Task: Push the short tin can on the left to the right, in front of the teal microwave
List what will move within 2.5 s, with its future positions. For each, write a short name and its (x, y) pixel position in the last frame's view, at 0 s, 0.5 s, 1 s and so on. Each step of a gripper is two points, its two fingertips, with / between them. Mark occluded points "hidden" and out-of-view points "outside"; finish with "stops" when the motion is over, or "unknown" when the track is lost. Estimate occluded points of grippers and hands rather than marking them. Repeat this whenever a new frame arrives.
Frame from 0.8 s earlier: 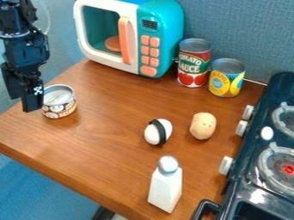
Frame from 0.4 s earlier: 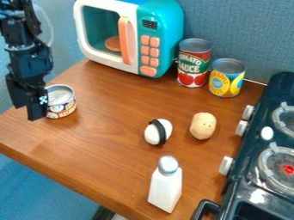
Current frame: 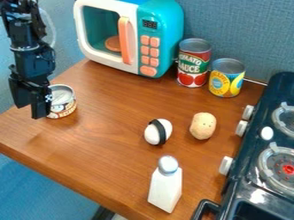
short tin can: (58, 102) (59, 101) (64, 100) (82, 95) (90, 90) (91, 88)
black robot gripper: (23, 107)/(39, 118) (25, 108)/(41, 119) (33, 112)/(49, 123) (54, 106)/(70, 117) (62, 103)/(77, 113) (58, 93)/(74, 104)

